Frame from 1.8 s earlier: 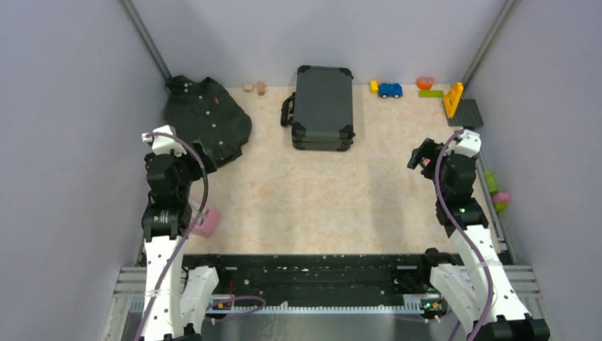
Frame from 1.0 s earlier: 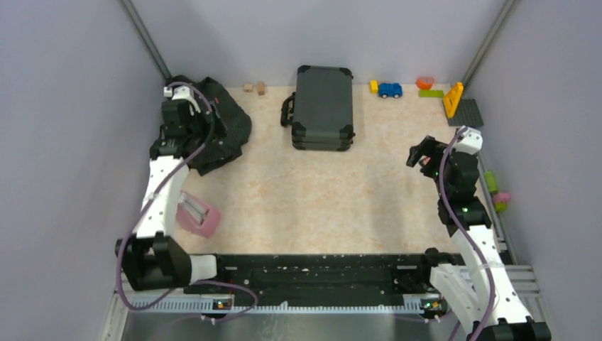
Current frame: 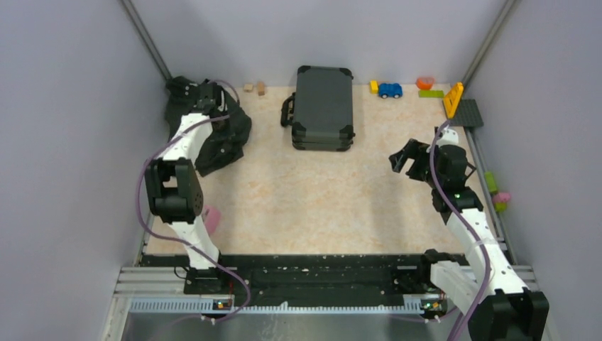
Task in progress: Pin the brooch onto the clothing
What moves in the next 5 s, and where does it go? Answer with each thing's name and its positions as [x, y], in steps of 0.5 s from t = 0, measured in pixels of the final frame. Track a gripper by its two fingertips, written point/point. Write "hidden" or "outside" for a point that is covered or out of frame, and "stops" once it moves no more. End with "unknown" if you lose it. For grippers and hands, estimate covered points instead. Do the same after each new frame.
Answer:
dark pinstriped shirt: [209, 124] [267, 149] [295, 191] [295, 191] [294, 183] [291, 148] [291, 110] [318, 181] stops
robot's left gripper: [226, 140]/[227, 140] [246, 91]/[246, 91] [273, 129]/[273, 129] [272, 127]/[272, 127] [272, 127]/[272, 127] [243, 72]/[243, 72] [239, 52]/[239, 52] [283, 217]/[300, 220] [252, 170]/[277, 166] [218, 158]/[240, 145] [225, 167]/[244, 154]
robot's right gripper: [391, 156]/[413, 162] [367, 159]/[386, 156] [324, 190]/[336, 177] [310, 200]/[322, 187] [294, 205]/[305, 193] [331, 85]/[331, 85] [368, 51]/[368, 51] [404, 156]/[427, 162] [359, 164]/[379, 162] [330, 128]/[348, 126] [318, 121]/[332, 118]

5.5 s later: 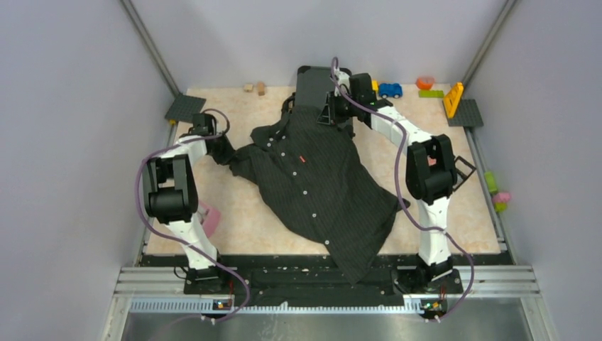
dark pinstriped shirt: [322, 183] [307, 130] [316, 123] [319, 170] [308, 198] [316, 200] stops
robot's left gripper: [238, 161]/[240, 159] [217, 114]/[217, 114] [185, 85]/[186, 85] [187, 100]/[187, 101] [233, 123]/[243, 119] [235, 121]/[258, 116] [223, 140]/[249, 137] [221, 151]/[248, 148] stops
robot's right gripper: [317, 121]/[319, 120] [331, 89]/[331, 89] [435, 68]/[435, 67] [445, 86]/[446, 85] [376, 105]/[381, 104] [369, 110]/[391, 112] [397, 134]/[419, 139] [421, 161]/[436, 170] [427, 158]/[437, 166] stops

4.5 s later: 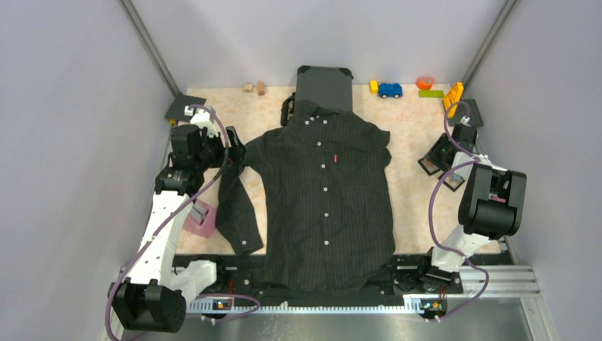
red and gold leaf brooch: [430, 164] [430, 164] [426, 162] [424, 156] [423, 154] [388, 151] [340, 155] [312, 157] [307, 162] [304, 166] [304, 169]
robot's left gripper: [219, 152]/[246, 149] [219, 152]/[246, 149] [219, 152]/[246, 149] [219, 152]/[246, 149] [220, 153]/[246, 150] [255, 156]/[276, 157] [292, 167]/[301, 169] [301, 169]/[305, 173] [305, 171]/[307, 172] [306, 169]/[307, 169] [305, 175]/[305, 175]
robot's right gripper: [427, 157]/[434, 163] [427, 159]/[434, 164] [428, 159]/[431, 160] [427, 154]/[427, 154] [428, 149]/[428, 149] [395, 146]/[396, 146] [334, 159]/[334, 159] [315, 153]/[315, 153] [309, 158]/[309, 158] [308, 159]/[308, 159] [316, 150]/[326, 149]

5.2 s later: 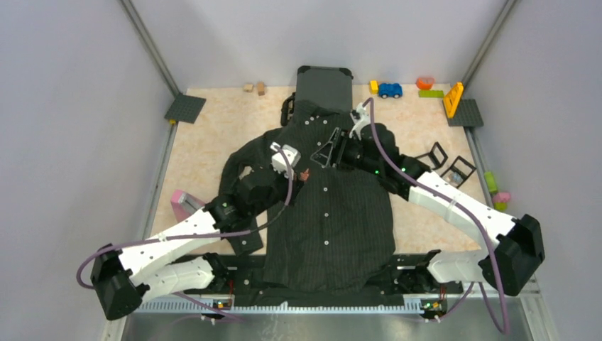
red and gold leaf brooch: [304, 175] hidden hidden hidden [325, 159] [323, 163] [318, 168] [318, 169] [316, 169] [316, 169] [309, 163]
robot's left gripper: [304, 181]/[304, 181] [305, 184]/[306, 184] [306, 181]/[306, 182] [298, 177]/[316, 187] [294, 176]/[315, 189] [318, 167]/[326, 177] [317, 170]/[320, 175] [316, 172]/[316, 172] stops
robot's right gripper: [312, 156]/[322, 158] [305, 165]/[314, 168] [304, 170]/[309, 171] [307, 168]/[307, 168] [330, 150]/[330, 150] [328, 154]/[329, 153] [320, 160]/[320, 160] stops

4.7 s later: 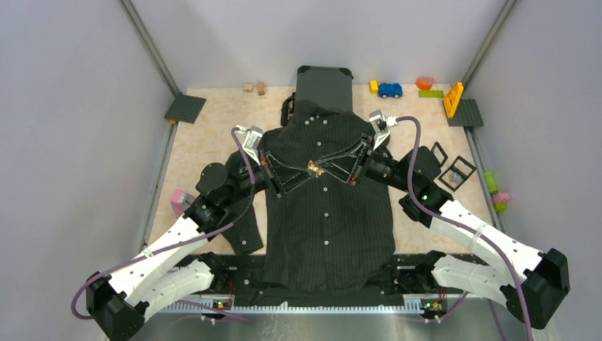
red and gold leaf brooch: [315, 169] [306, 160] [288, 154] [264, 164] [258, 163] [255, 163] [256, 165] [258, 167] [259, 169] [261, 172] [264, 170]
robot's left gripper: [315, 172]/[315, 172] [312, 168]/[312, 169] [287, 157]/[287, 157] [264, 166]/[265, 166] [255, 166]/[255, 166] [255, 166]/[255, 165] [256, 169]/[256, 169] [259, 172]/[259, 171] [259, 171]/[260, 171] [261, 174]/[261, 174] [265, 174]/[265, 174]
robot's right gripper: [316, 162]/[317, 160] [316, 163]/[318, 160] [331, 141]/[346, 137] [297, 179]/[312, 176] [284, 172]/[296, 170] [281, 165]/[291, 163] [286, 165]/[286, 165] [282, 158]/[284, 157] [277, 160]/[286, 159] [284, 165]/[288, 164] [287, 167]/[287, 167]

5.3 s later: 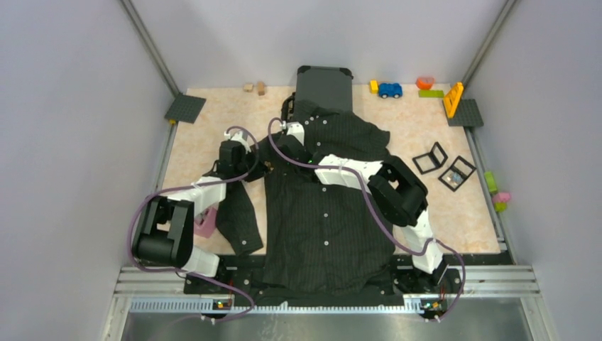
red and gold leaf brooch: [268, 167] [272, 167] [274, 167] [275, 167] [275, 167] [278, 164] [280, 162] stops
robot's left gripper: [269, 170]/[269, 170] [273, 171]/[273, 171] [274, 171]/[275, 171] [277, 170]/[277, 170] [279, 170]/[279, 170] [281, 169]/[281, 169] [283, 166]/[283, 166] stops
robot's right gripper: [286, 164]/[286, 164] [285, 164]/[285, 164] [283, 165]/[283, 165] [282, 166]/[282, 166] [281, 167]/[283, 167] [282, 152]/[294, 150] [299, 158]/[311, 156] [288, 170]/[298, 166] [288, 171]/[288, 171] [285, 172]/[285, 172] [282, 174]/[283, 174]

